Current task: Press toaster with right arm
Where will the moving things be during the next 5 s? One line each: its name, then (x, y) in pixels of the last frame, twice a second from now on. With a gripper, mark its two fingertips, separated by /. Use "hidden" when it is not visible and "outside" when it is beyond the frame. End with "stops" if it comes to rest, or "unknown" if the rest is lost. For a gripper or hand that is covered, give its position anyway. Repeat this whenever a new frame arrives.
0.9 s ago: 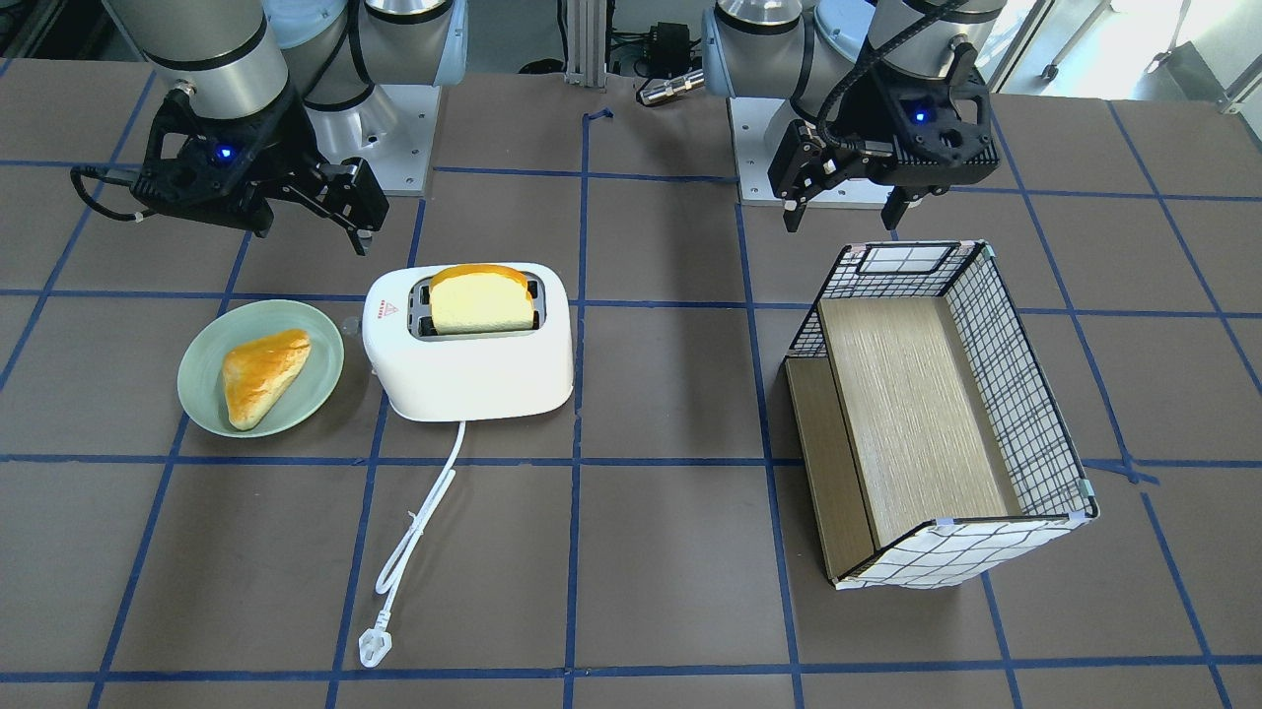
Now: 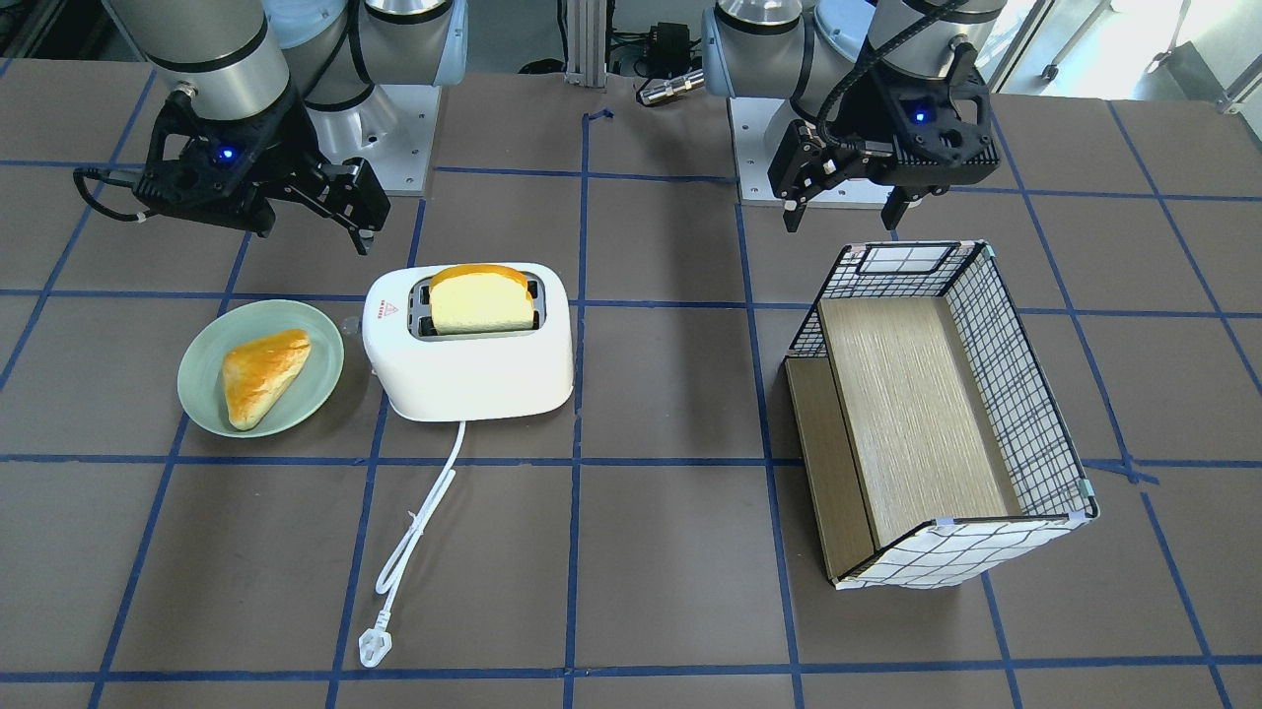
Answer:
robot's right gripper: (366, 250)/(274, 233) (366, 250)/(274, 232) (365, 249)/(274, 232) (364, 250)/(273, 232) (364, 250)/(273, 233) (359, 256)/(267, 238) (352, 262)/(264, 245) (328, 271)/(276, 261) (286, 274)/(285, 274) (283, 298)/(283, 298) (320, 314)/(319, 314)

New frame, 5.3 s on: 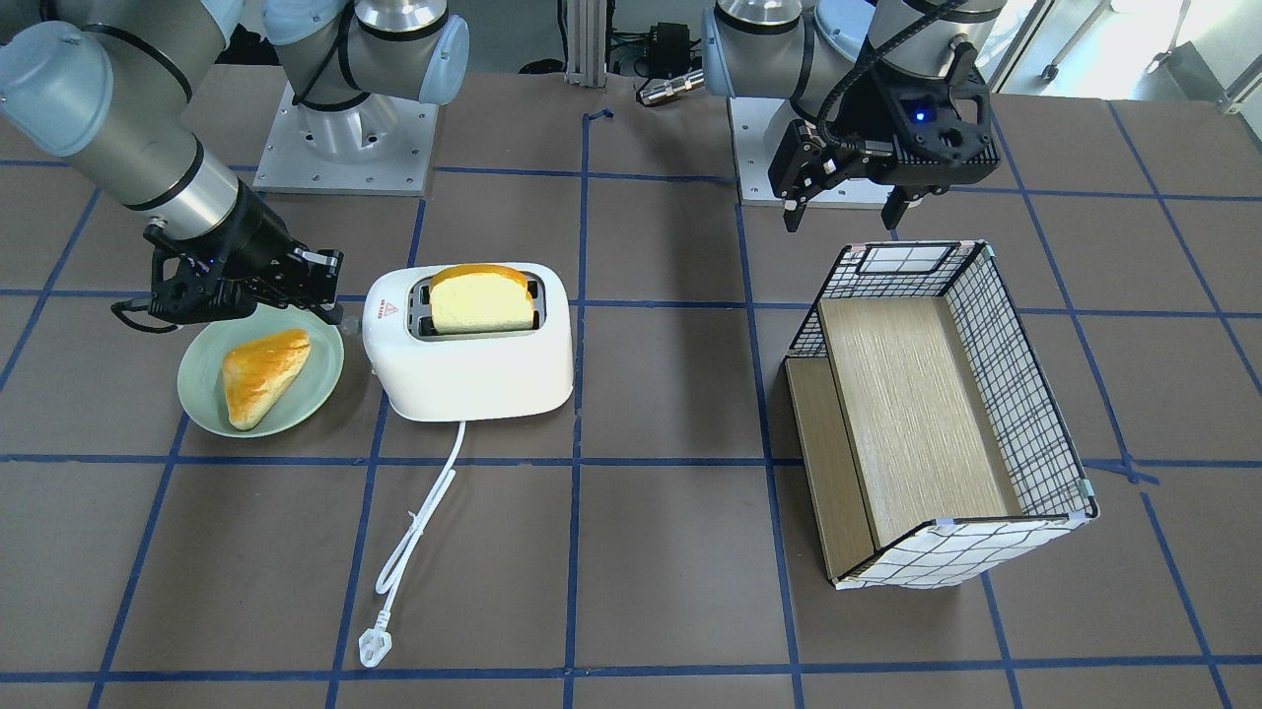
robot's right gripper: (337, 319)/(336, 319) (344, 323)/(344, 323) (356, 320)/(356, 320) (357, 320)/(357, 320) (354, 323)/(354, 323) (362, 329)/(362, 329) (363, 336)/(362, 336) (349, 336)/(349, 336) (329, 316)/(311, 317) (299, 288)/(228, 283) (262, 257)/(179, 248)

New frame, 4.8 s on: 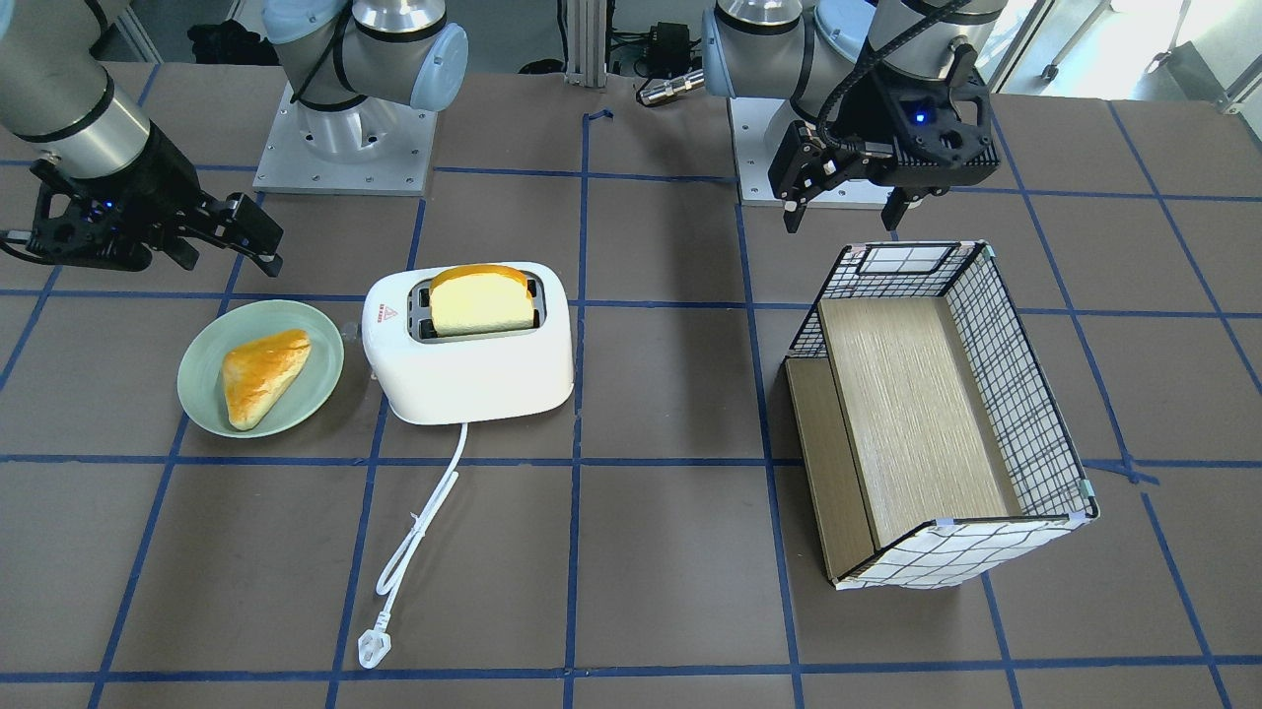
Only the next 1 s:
robot's right gripper: (276, 272)/(198, 264) (261, 243)/(172, 232) (338, 241)/(246, 227)

